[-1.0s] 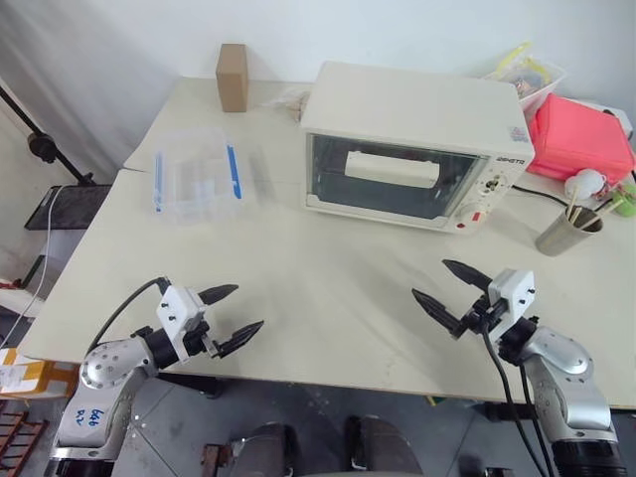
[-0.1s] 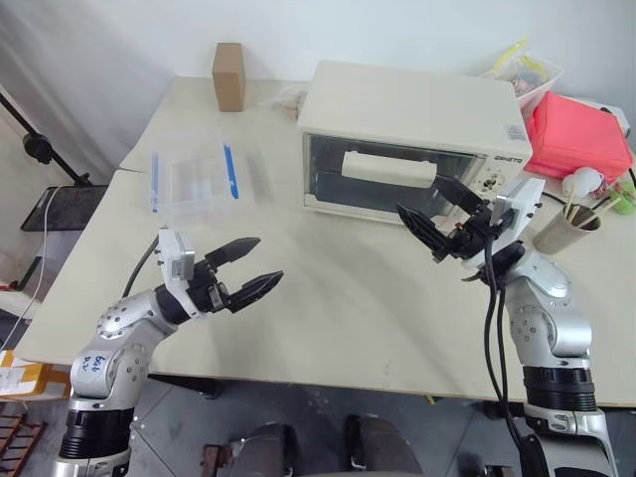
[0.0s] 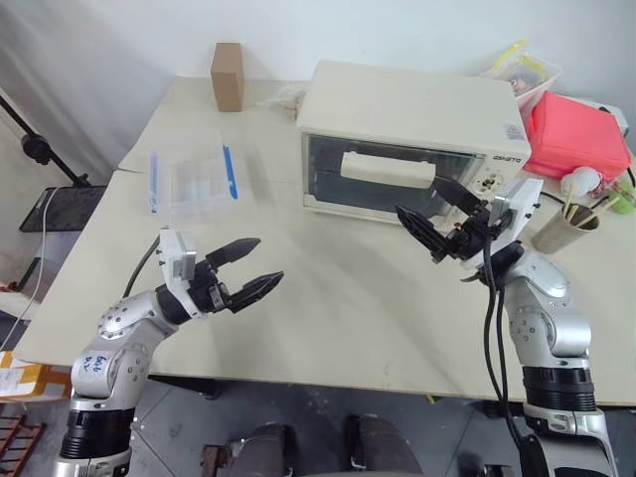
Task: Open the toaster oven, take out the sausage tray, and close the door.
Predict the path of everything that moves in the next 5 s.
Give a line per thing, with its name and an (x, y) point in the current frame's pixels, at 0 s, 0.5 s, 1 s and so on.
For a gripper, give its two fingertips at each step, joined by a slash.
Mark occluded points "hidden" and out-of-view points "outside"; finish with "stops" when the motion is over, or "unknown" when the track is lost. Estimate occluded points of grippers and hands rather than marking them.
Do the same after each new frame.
glass toaster oven door with white handle: (386, 180) (383, 200) (380, 220) (386, 245) (375, 252) (369, 251) (365, 251) (362, 251) (363, 250) (359, 246) (366, 243)
ribbed metal baking tray: hidden hidden (380, 155) (396, 159) (386, 156) (381, 156) (378, 155) (375, 155) (376, 157) (374, 167) (382, 208)
red sausage: hidden hidden (401, 157) (417, 161) (409, 158) (404, 158) (400, 157) (396, 157) (399, 160) (399, 169) (409, 210)
left gripper: (261, 240)/(284, 272) (284, 210)/(297, 229) (306, 181)/(309, 185) (326, 215)/(328, 219) (328, 246)/(329, 250) (308, 238)/(318, 249) (290, 226)/(308, 246) (271, 214)/(299, 242) (302, 170)/(327, 197) (307, 146)/(332, 166) (307, 151)/(332, 168)
right gripper: (428, 176)/(396, 206) (422, 213)/(391, 250) (415, 249)/(386, 295) (470, 287)/(436, 327) (520, 266)/(471, 301) (465, 232)/(430, 262) (414, 196)/(393, 219) (364, 160)/(356, 176) (359, 168)/(356, 176) (358, 183)/(357, 191) (366, 228)/(367, 237)

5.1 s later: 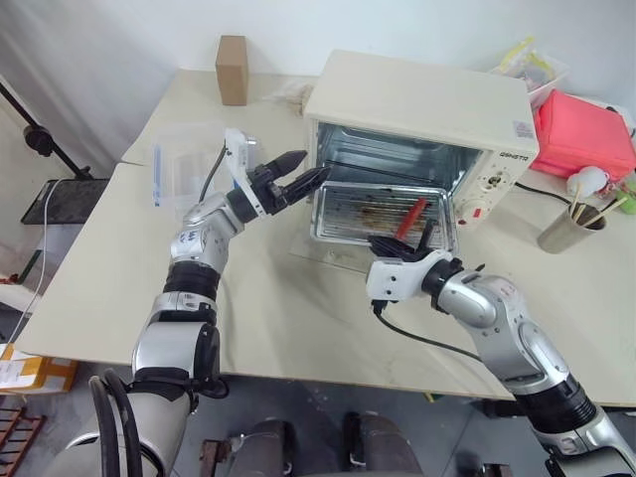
glass toaster oven door with white handle: (368, 242) (369, 244) (368, 245) (366, 245) (365, 245) (368, 246) (369, 236) (370, 226) (388, 194) (401, 187) (411, 181)
ribbed metal baking tray: (384, 217) (381, 226) (357, 218) (333, 228) (311, 236) (274, 240) (239, 235) (204, 231) (270, 254) (335, 279) (385, 301)
red sausage: (410, 219) (408, 229) (383, 219) (351, 224) (314, 227) (263, 226) (225, 226) (186, 226) (254, 244) (323, 265) (383, 285)
left gripper: (307, 152)/(332, 168) (291, 194)/(299, 196) (305, 202)/(299, 210) (292, 216)/(286, 223) (272, 233)/(266, 240) (237, 245)/(233, 252) (208, 248)/(207, 255) (179, 250)/(181, 257) (241, 260)/(240, 266) (304, 270)/(300, 275) (355, 277)/(351, 284)
right gripper: (368, 236)/(369, 246) (365, 249)/(368, 259) (343, 242)/(347, 252) (368, 243)/(366, 257) (405, 239)/(394, 260) (465, 241)/(455, 252) (448, 247)/(441, 254) (430, 252)/(427, 256) (474, 249)/(463, 265) (498, 294)/(476, 324) (519, 328)/(486, 368)

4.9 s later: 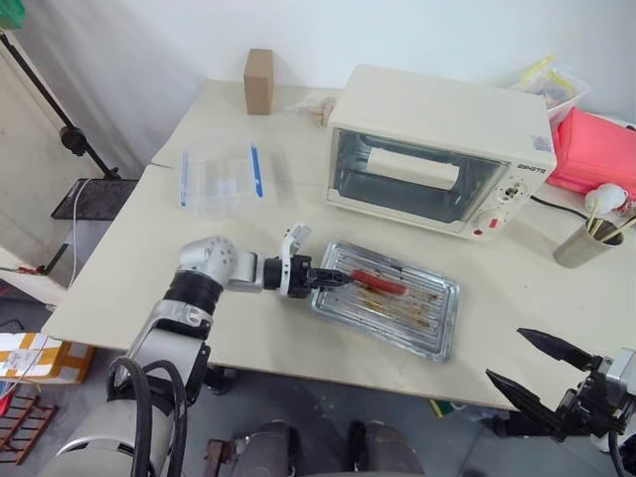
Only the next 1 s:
glass toaster oven door with white handle: (411, 181) (405, 179) (397, 176)
ribbed metal baking tray: (387, 299) (379, 302) (373, 303)
left gripper: (354, 278)/(349, 282) (302, 273)/(306, 290) (236, 268)/(250, 298)
right gripper: (517, 330)/(486, 371) (505, 312)/(476, 354) (488, 292)/(464, 338)

